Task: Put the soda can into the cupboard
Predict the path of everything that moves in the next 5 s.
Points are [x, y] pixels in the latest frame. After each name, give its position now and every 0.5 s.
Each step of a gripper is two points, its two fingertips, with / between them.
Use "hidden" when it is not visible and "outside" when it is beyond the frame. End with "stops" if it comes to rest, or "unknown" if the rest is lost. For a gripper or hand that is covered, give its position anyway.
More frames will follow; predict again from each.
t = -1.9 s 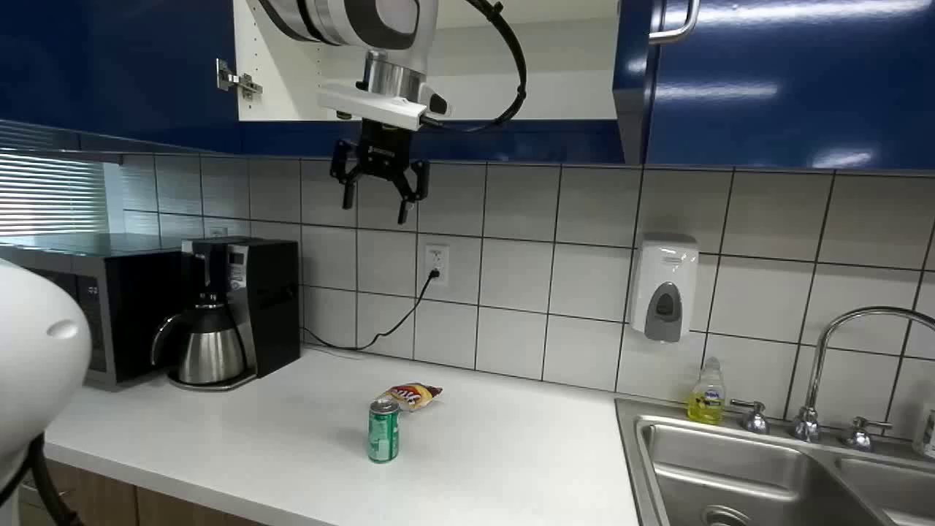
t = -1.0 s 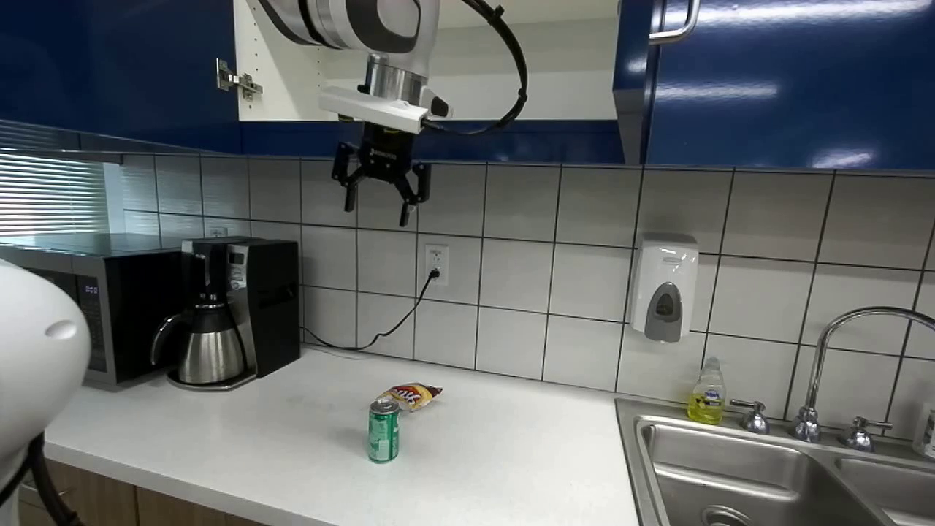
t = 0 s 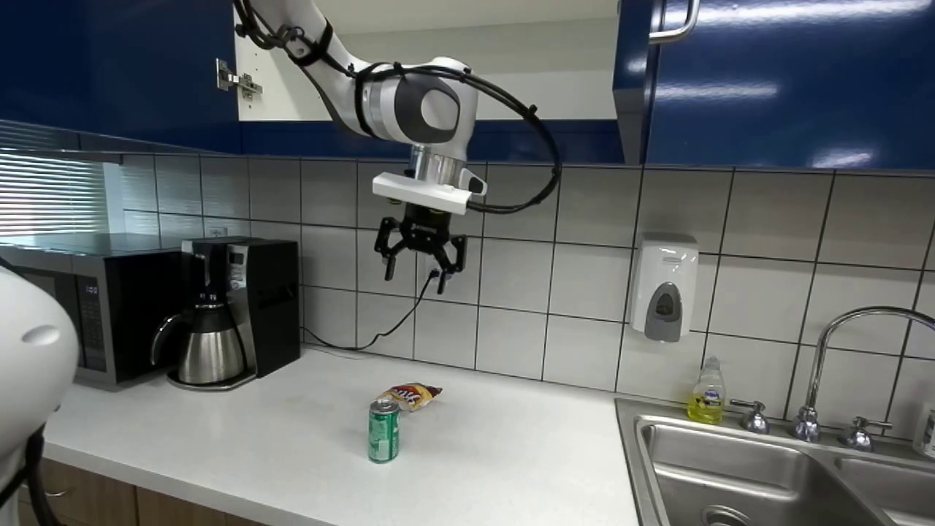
gripper: [438, 292]/[390, 280] [424, 313]/[376, 302] [421, 347]/[373, 336] [412, 380]/[363, 371] [401, 409]/[350, 402] [399, 424]/[347, 419] [397, 436]/[347, 433] [403, 438]/[355, 436] [404, 433]/[357, 430] [404, 429]/[359, 427] [397, 430]/[366, 430]

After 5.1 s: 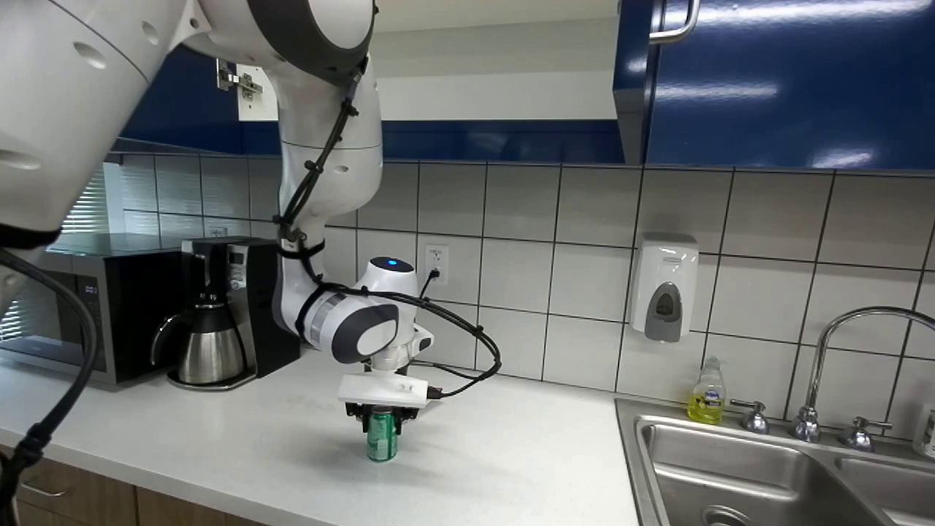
green soda can: [381, 431] [386, 419] [391, 389] [388, 345] [380, 293] [377, 249] [373, 204] [372, 169] [373, 145] [375, 122] [375, 111]
gripper: [397, 430]/[367, 430] [399, 425]/[369, 425] [406, 391]/[376, 390] [406, 348]/[375, 347] [394, 296]/[362, 294] [392, 253]/[359, 250] [388, 206]/[356, 202] [387, 170]/[354, 167] [388, 142]/[355, 139] [391, 121]/[358, 118] [390, 113]/[358, 111]

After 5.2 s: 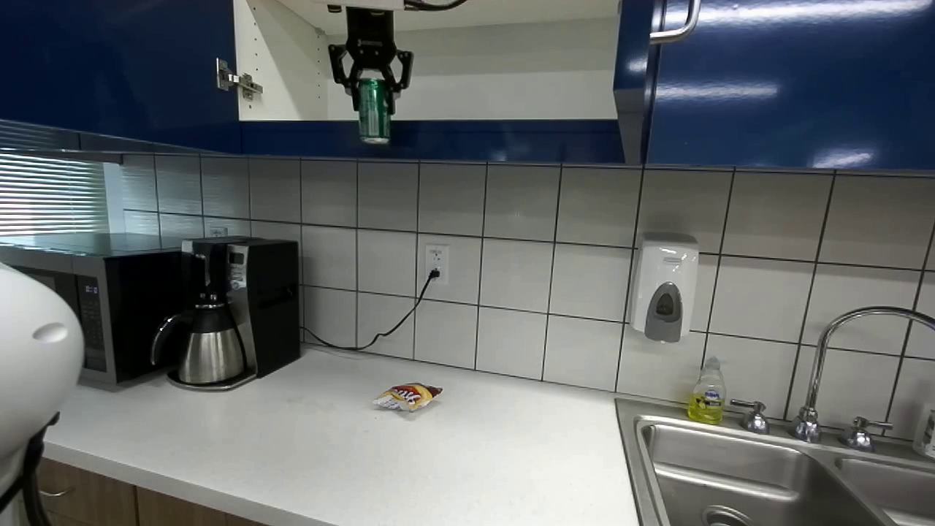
green soda can: [374, 111] [375, 94] [375, 80] [378, 78] [384, 86] [388, 90] stops
gripper: [389, 114]/[358, 112] [390, 97]/[359, 95] [389, 85]/[359, 83] [392, 82]/[363, 80] [397, 90]/[369, 88] [402, 95]/[375, 93] [403, 96]/[376, 94] [409, 98]/[373, 96] [415, 98]/[376, 96] [418, 94]/[379, 92] [418, 88]/[378, 86]

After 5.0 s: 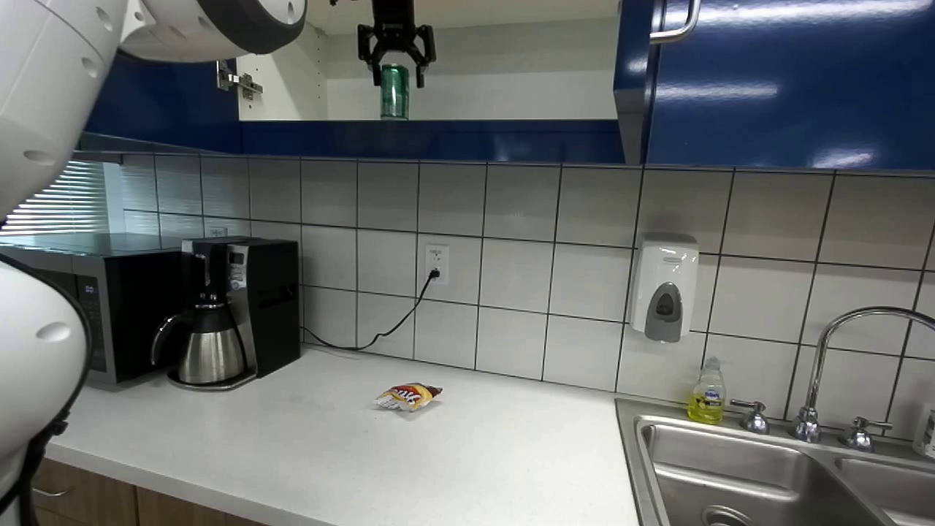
gripper: [418, 88]/[378, 86] [418, 77]/[377, 76] [415, 61]/[371, 60] [410, 45]/[363, 43] [401, 35]/[350, 31] [385, 43]/[330, 35] [371, 79]/[313, 66] [366, 136]/[308, 122] [366, 184]/[310, 171] [364, 206]/[309, 193] [364, 210]/[309, 197]

